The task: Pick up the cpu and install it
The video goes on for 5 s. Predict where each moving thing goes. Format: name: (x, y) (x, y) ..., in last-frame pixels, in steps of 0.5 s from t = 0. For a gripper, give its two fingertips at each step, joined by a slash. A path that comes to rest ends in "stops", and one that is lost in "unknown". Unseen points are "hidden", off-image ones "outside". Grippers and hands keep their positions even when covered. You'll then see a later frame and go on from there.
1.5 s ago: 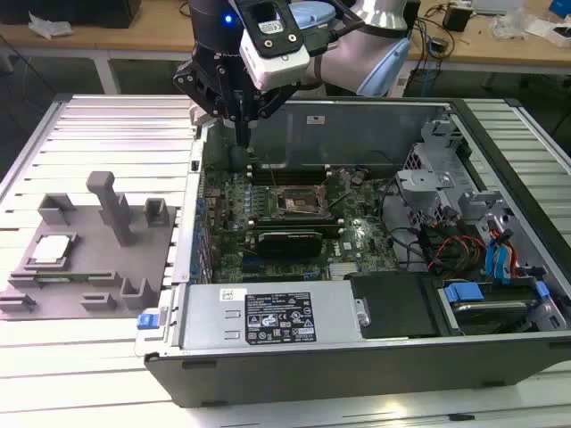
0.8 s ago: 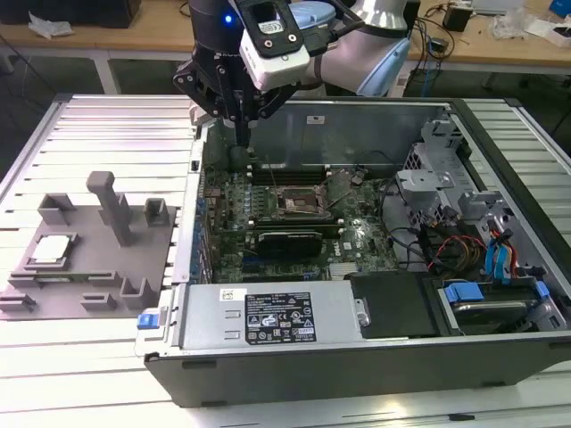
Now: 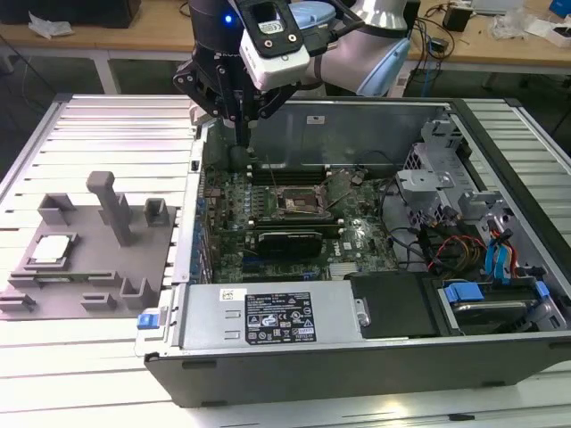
gripper: (244, 144)/(243, 144) (238, 144)/(238, 144) (235, 144)/(234, 144) (228, 144)/(228, 144) (220, 144)/(220, 144) (214, 144)/(214, 144) (210, 144)/(210, 144) (206, 144)/(206, 144) (201, 144)/(200, 144) (193, 144)/(192, 144) (185, 144)/(185, 144)

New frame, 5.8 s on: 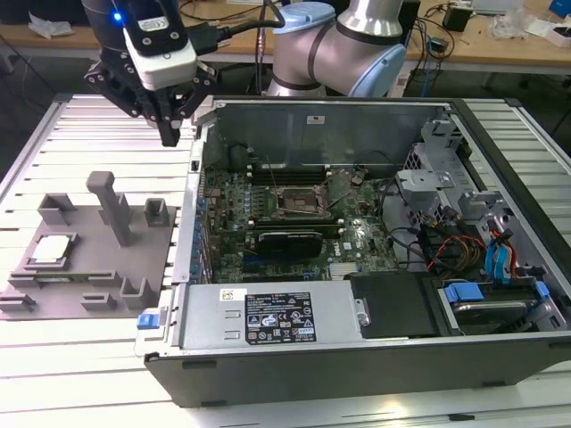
gripper: (173, 144)/(172, 144) (163, 144)/(162, 144) (154, 144)/(153, 144) (140, 144)/(140, 144) (124, 146)/(124, 146) (110, 149)/(109, 149) (99, 150)/(99, 150) (84, 153)/(84, 153) (75, 160)/(74, 160) (68, 167)/(67, 167) (61, 175)/(61, 175)

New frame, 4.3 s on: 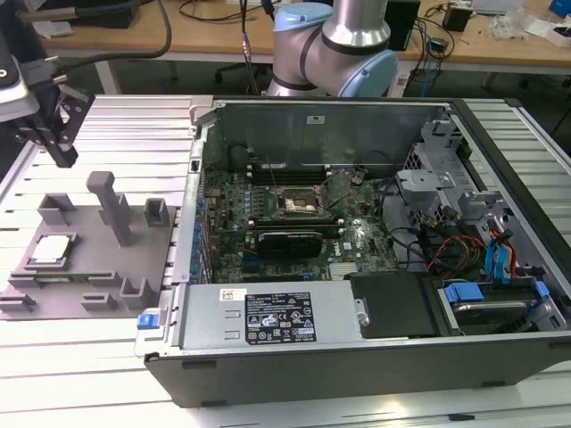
gripper: (71, 164)/(70, 164) (63, 172)/(63, 172) (60, 178)/(59, 178) (58, 184)/(58, 184) (57, 191)/(56, 191) (57, 192)/(56, 192) (57, 192)/(56, 192) (57, 192)/(56, 192) (54, 196)/(53, 196) (53, 203)/(52, 203) (48, 209)/(48, 209)

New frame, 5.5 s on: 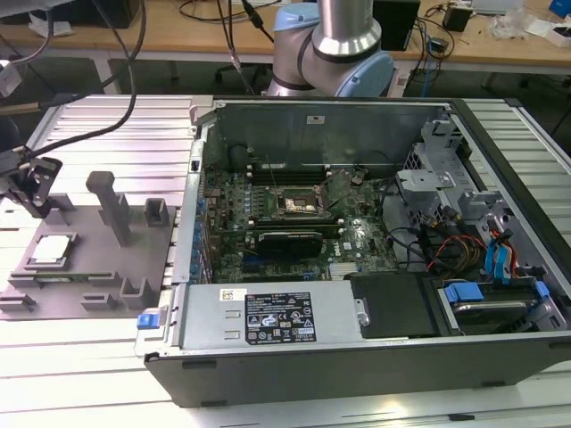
gripper: (44, 216)/(44, 216) (43, 225)/(42, 225) (43, 230)/(42, 230) (43, 236)/(43, 236) (46, 242)/(45, 242) (47, 245)/(47, 245) (47, 245)/(47, 245) (51, 246)/(42, 245) (58, 245)/(35, 245) (63, 245)/(29, 245) (65, 249)/(32, 249)

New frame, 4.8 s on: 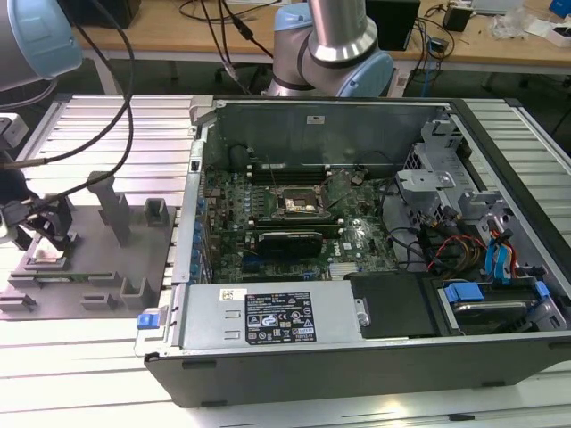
silver square CPU: (51, 248) (51, 248) (51, 248) (51, 248) (51, 248) (51, 248) (51, 248) (50, 246) (48, 245) (47, 243) (42, 238)

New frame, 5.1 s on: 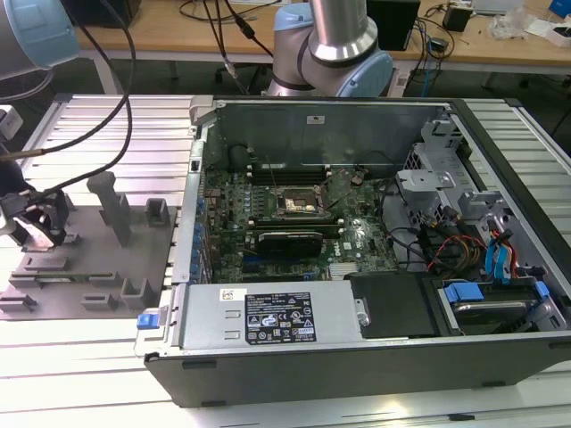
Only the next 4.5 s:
silver square CPU: (40, 236) (40, 236) (40, 236) (40, 236) (29, 223) (18, 210) hidden hidden hidden hidden
gripper: (60, 242)/(29, 242) (60, 242)/(29, 242) (60, 242)/(29, 242) (58, 240)/(28, 241) (50, 229)/(18, 229) (40, 215)/(6, 215) (31, 203)/outside (19, 186)/outside (7, 170)/outside outside

